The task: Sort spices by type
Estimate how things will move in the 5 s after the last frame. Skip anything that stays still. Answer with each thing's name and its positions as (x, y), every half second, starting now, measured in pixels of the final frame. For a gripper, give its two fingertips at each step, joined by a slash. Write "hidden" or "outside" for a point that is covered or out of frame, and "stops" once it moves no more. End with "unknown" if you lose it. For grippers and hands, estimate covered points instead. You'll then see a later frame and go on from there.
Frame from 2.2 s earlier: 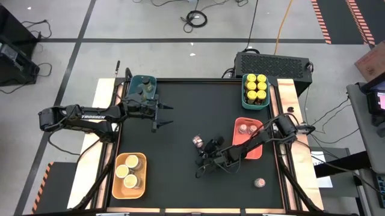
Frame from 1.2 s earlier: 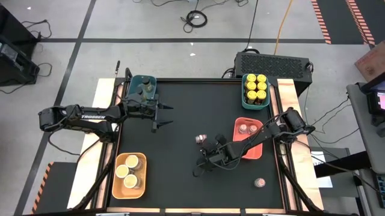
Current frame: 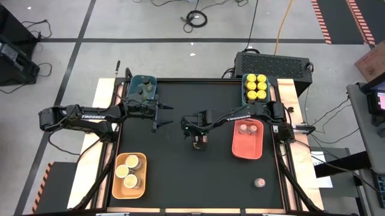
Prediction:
pink spice jar: (201, 139) (201, 141) hidden hidden (196, 130) (188, 131) (179, 132) (171, 133) stops
right gripper: (200, 132)/(200, 144) (201, 136)/(201, 145) (199, 135)/(199, 142) (197, 130)/(196, 138) (196, 125)/(195, 133) (187, 125)/(186, 134) (178, 126)/(178, 135) (170, 127)/(169, 136) (171, 124)/(170, 133) stops

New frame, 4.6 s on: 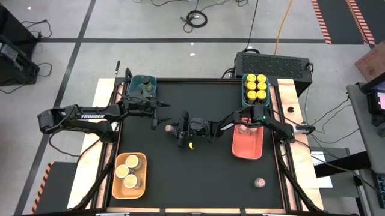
pink spice jar: (170, 130) (171, 130) (171, 130) (171, 130) (171, 130) (171, 130) (174, 130) (192, 132) hidden hidden hidden
left gripper: (172, 118)/(171, 106) (172, 118)/(171, 106) (172, 118)/(171, 106) (171, 118)/(170, 106) (169, 117)/(168, 105) (166, 117)/(166, 105) (166, 118)/(166, 105) (170, 123)/(170, 110) (173, 126)/(173, 113) stops
right gripper: (171, 124)/(169, 133) (172, 123)/(170, 134) (172, 123)/(170, 135) (171, 124)/(171, 135) (171, 126)/(171, 134) (171, 126)/(171, 133) (174, 126)/(174, 133) (192, 128)/(192, 135) (212, 130)/(212, 138) (230, 132)/(231, 140) (241, 134)/(242, 142)

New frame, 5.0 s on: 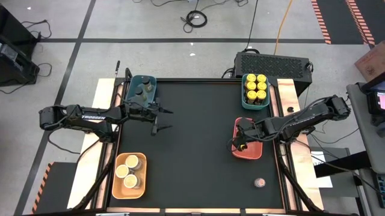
left gripper: (173, 126)/(174, 113) (173, 126)/(174, 113) (173, 126)/(174, 113) (175, 133)/(177, 120) (178, 140)/(180, 127) (182, 143)/(184, 130) stops
right gripper: (241, 134)/(242, 142) (241, 133)/(242, 143) (237, 130)/(239, 141) (243, 152)/(249, 161) (249, 171)/(258, 178) (251, 176)/(261, 184) (252, 177)/(262, 184) (252, 177)/(263, 186) (254, 179)/(264, 186) stops

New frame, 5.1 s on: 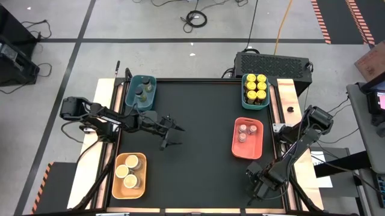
left gripper: (182, 143)/(185, 131) (182, 143)/(185, 131) (182, 143)/(185, 131) (182, 143)/(185, 131) (182, 143)/(185, 131) (182, 143)/(185, 131) (182, 143)/(185, 131) (182, 143)/(185, 131) (183, 142)/(185, 130) (180, 137)/(181, 125) (168, 127)/(168, 114)
right gripper: (256, 181)/(262, 185) (254, 177)/(260, 182) (253, 164)/(259, 169) (251, 147)/(254, 154) (250, 137)/(253, 145) (250, 137)/(252, 144) (249, 137)/(251, 144) (249, 136)/(251, 144) (245, 133)/(246, 144) (228, 131)/(229, 141) (217, 129)/(217, 135)

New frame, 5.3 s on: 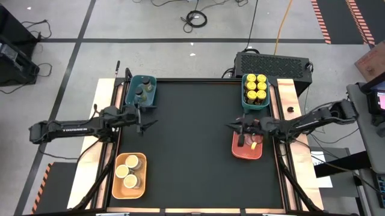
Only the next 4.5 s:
left gripper: (158, 120)/(157, 107) (156, 119)/(154, 106) (154, 110)/(150, 100) stops
right gripper: (225, 124)/(225, 125) (229, 121)/(229, 122) (229, 122)/(229, 123) (229, 122)/(229, 123) (229, 122)/(229, 123) (230, 122)/(230, 123) (230, 122)/(230, 124) (231, 121)/(231, 122) stops

